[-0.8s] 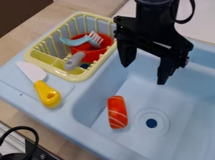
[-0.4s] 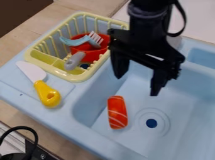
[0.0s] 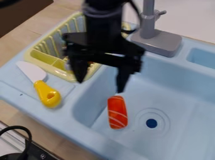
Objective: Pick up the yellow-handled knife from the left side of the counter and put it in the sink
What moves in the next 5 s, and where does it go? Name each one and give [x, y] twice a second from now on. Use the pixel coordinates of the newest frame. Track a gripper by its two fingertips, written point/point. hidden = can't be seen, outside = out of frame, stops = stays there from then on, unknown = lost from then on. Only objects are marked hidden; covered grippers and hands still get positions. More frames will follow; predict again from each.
yellow-handled toy knife: [39, 84] [39, 84] [39, 84] [39, 84] [39, 84] [39, 85] [38, 87] [42, 83] [75, 76] [142, 75] [182, 89]
black robot gripper: [80, 82]/[120, 93] [50, 93]/[93, 95] [33, 100]/[75, 94] [35, 103]/[73, 90] [36, 105]/[69, 90] [36, 103]/[57, 92] [32, 105]/[54, 96] [33, 102]/[58, 95] [65, 93]/[91, 91] [132, 89]/[154, 88] [179, 107]/[200, 99]

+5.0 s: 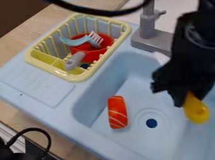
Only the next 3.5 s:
yellow-handled toy knife: [182, 89] [184, 96] [178, 95] [177, 95] [178, 99] [177, 103] stops
black robot gripper: [179, 107]/[200, 99] [188, 112]/[202, 102] [182, 111]/[195, 100] [184, 110]/[195, 99] [175, 110]/[194, 98] [163, 111]/[192, 97] [142, 91]/[179, 88] [134, 86]/[172, 97]

